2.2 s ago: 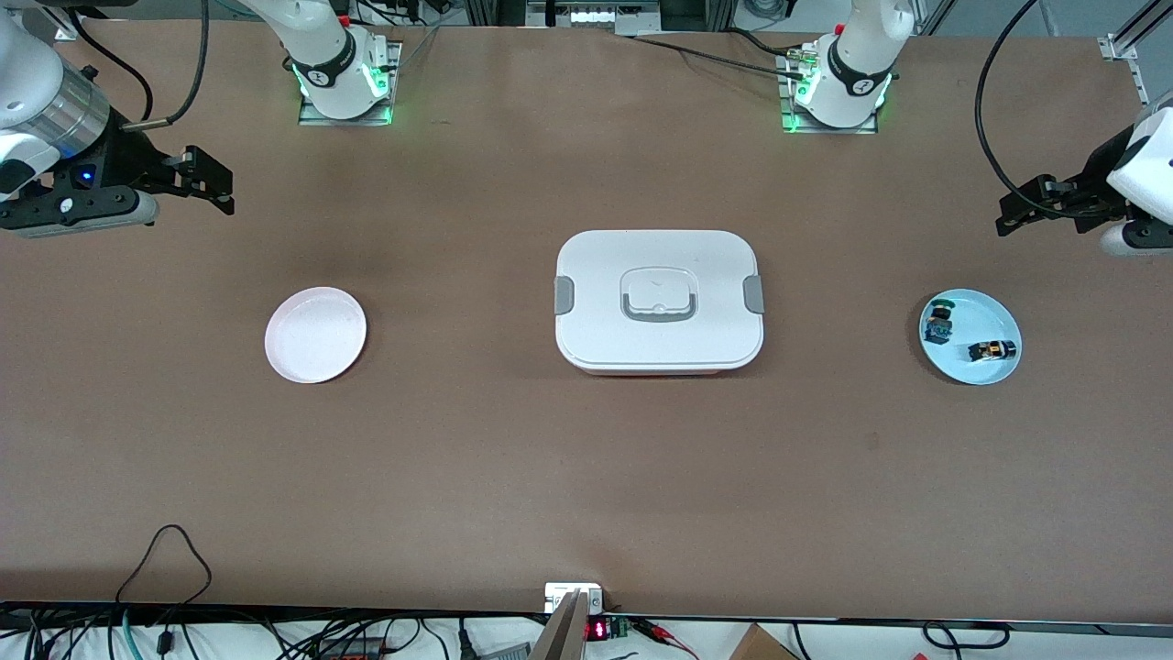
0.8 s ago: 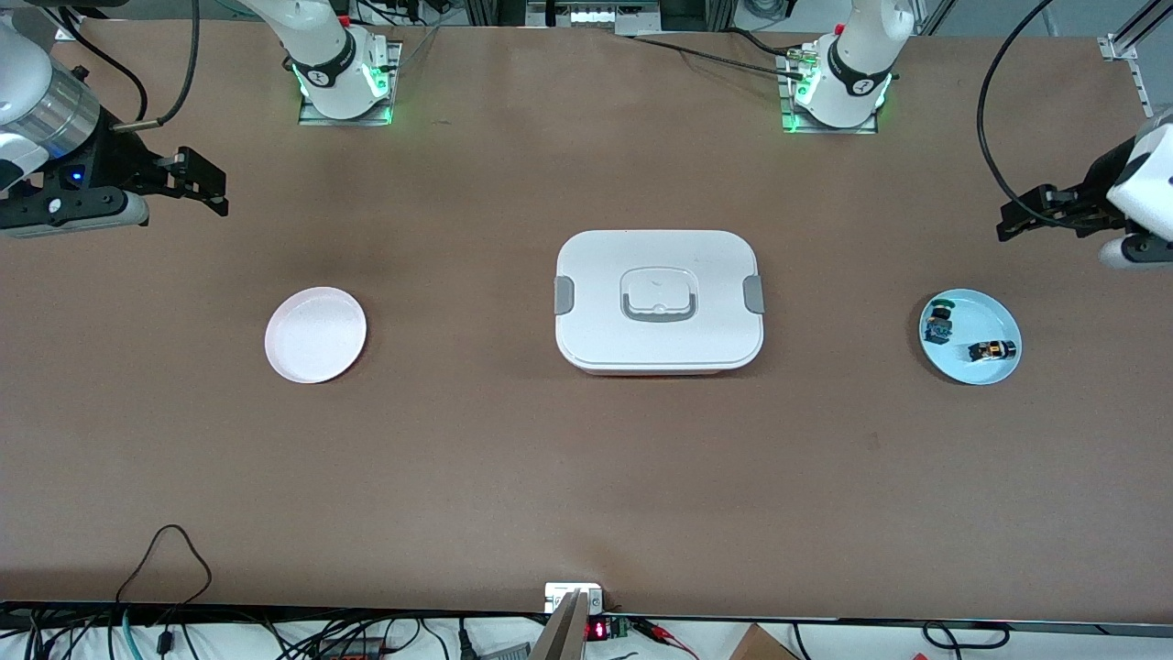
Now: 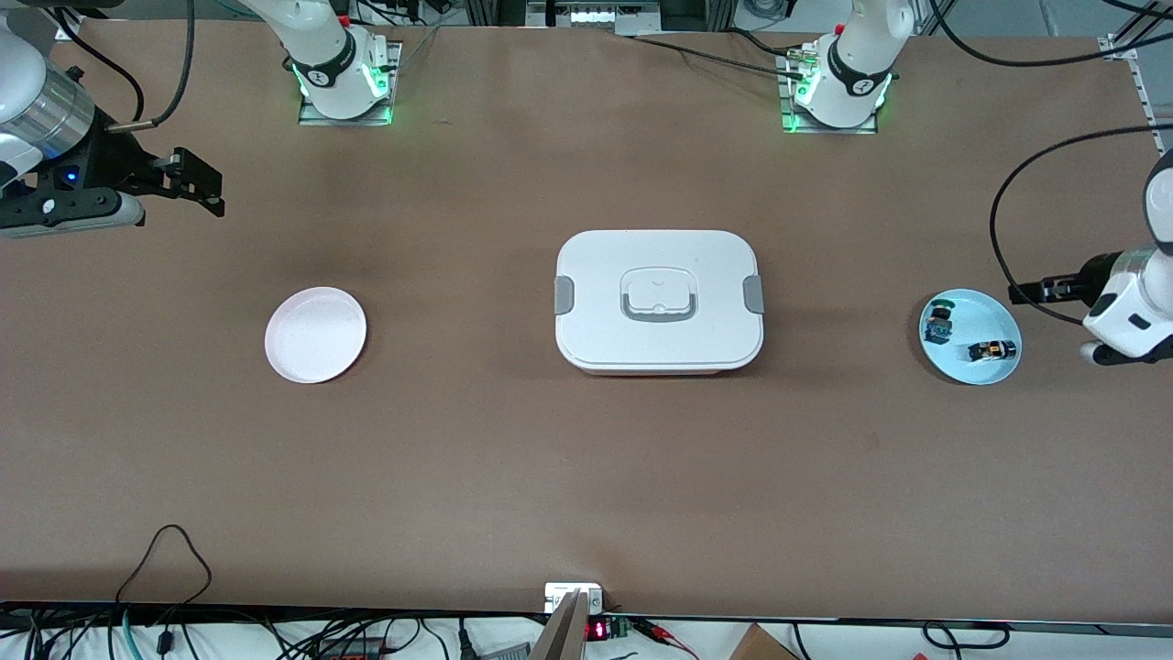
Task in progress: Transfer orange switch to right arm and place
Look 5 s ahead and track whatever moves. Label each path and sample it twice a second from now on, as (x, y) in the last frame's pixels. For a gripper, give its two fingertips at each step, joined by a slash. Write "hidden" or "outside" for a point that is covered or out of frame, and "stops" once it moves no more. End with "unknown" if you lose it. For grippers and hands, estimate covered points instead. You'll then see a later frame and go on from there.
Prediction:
orange and black switch: (992, 350) (992, 350) (992, 350) (992, 350) (992, 350) (992, 350) (992, 350) (992, 348) (1013, 339) (984, 343) (899, 316)
robot's left gripper: (1012, 294)/(1074, 285) (1009, 325)/(1066, 316) (993, 345)/(1046, 339) (985, 349)/(1034, 345) (975, 347)/(1024, 344) (969, 355)/(1017, 351) (973, 355)/(1012, 352) (973, 356)/(1009, 353) (996, 345)/(1038, 345) (968, 344)/(1006, 361) (891, 303)/(902, 335)

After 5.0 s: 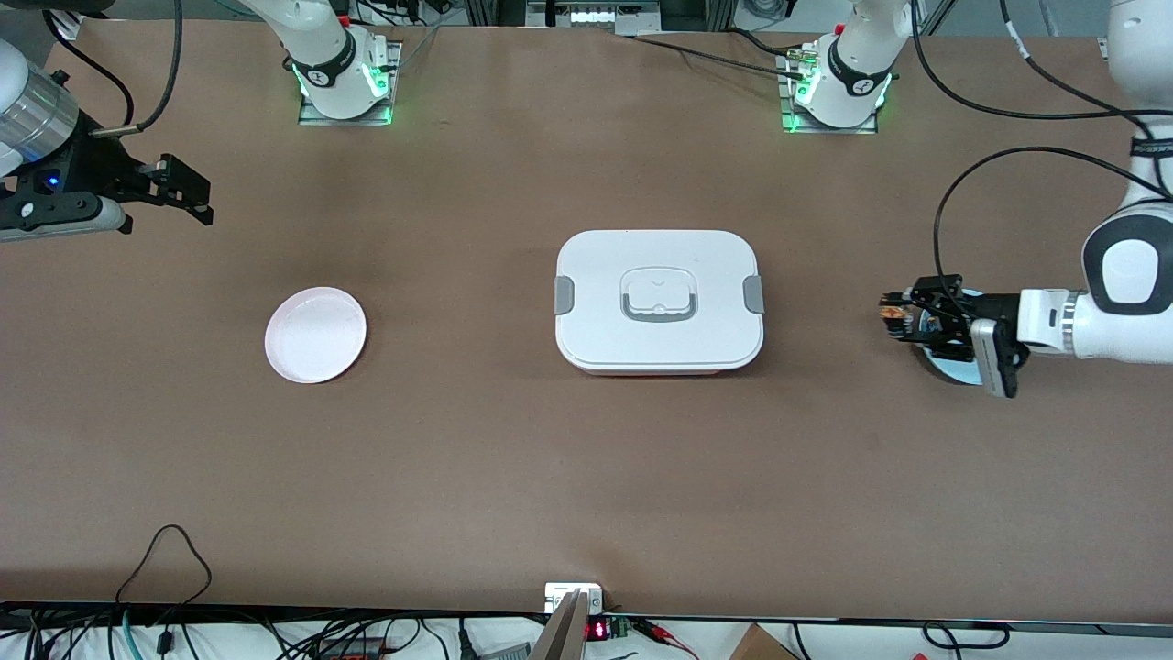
orange and black switch: (896, 315) (791, 313) (702, 294) (624, 276) (612, 280) (612, 280) (612, 280) (612, 280) (612, 280) (612, 281) (571, 294)
robot's left gripper: (888, 302)/(899, 335) (795, 291)/(787, 335) (690, 270)/(681, 315) (621, 256)/(616, 299) (613, 260)/(610, 303) (613, 260)/(610, 304) (613, 261)/(611, 304) (613, 261)/(611, 305) (613, 261)/(611, 305) (614, 260)/(612, 306) (622, 258)/(620, 316)
robot's right gripper: (135, 228)/(208, 220) (294, 231)/(339, 202) (427, 281)/(447, 263) (548, 309)/(562, 300) (561, 319)/(573, 301) (591, 303)/(608, 281) (621, 283)/(642, 261) (619, 291)/(635, 275) (626, 289)/(635, 280) (627, 289)/(635, 280) (617, 301)/(625, 292)

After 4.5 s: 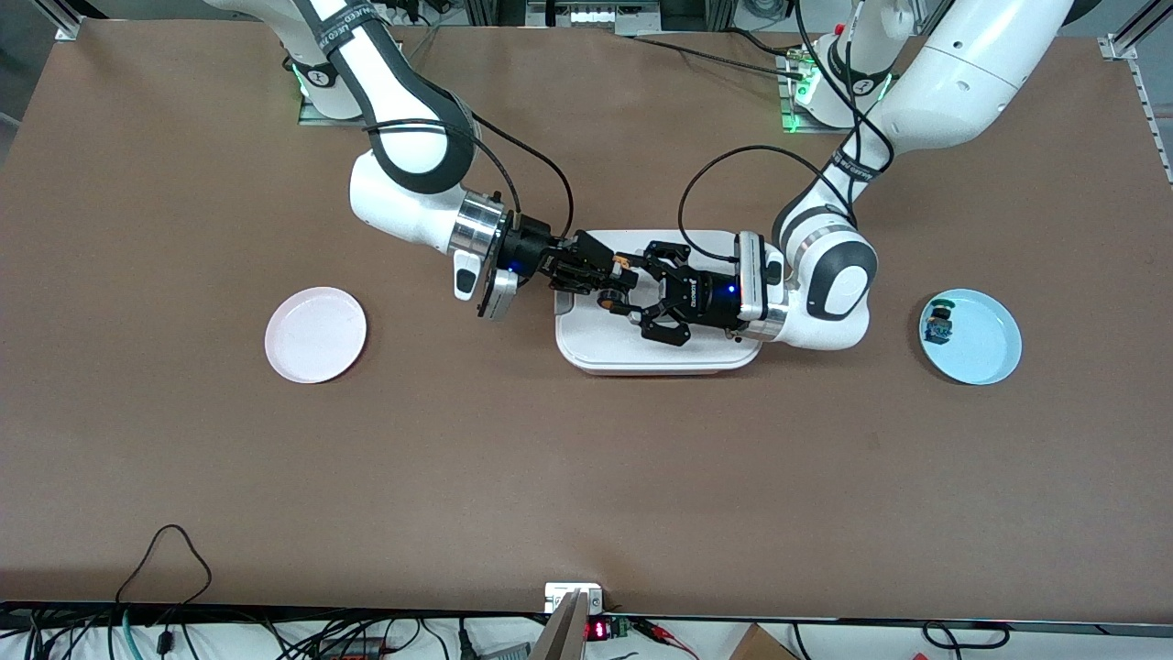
orange and black switch: (612, 280) (571, 294) (529, 308) (465, 315) (357, 307) (265, 301) (276, 304) (304, 325) (311, 332) stops
robot's left gripper: (614, 260)/(612, 306) (622, 258)/(620, 316) (650, 267)/(647, 331) (703, 271)/(695, 335) (765, 293)/(767, 355) (814, 276)/(831, 334) (855, 253)/(905, 292) (953, 283)/(1027, 300) (973, 265)/(1046, 275) (968, 257)/(1039, 263) (942, 249)/(1013, 253)
robot's right gripper: (627, 289)/(635, 280) (617, 301)/(625, 292) (578, 313)/(588, 305) (453, 320)/(466, 314) (318, 316)/(337, 312) (258, 304)/(278, 302) (268, 308)/(287, 307) (296, 329)/(313, 328) (300, 338)/(328, 337) (247, 336)/(301, 334) (171, 248)/(238, 242)

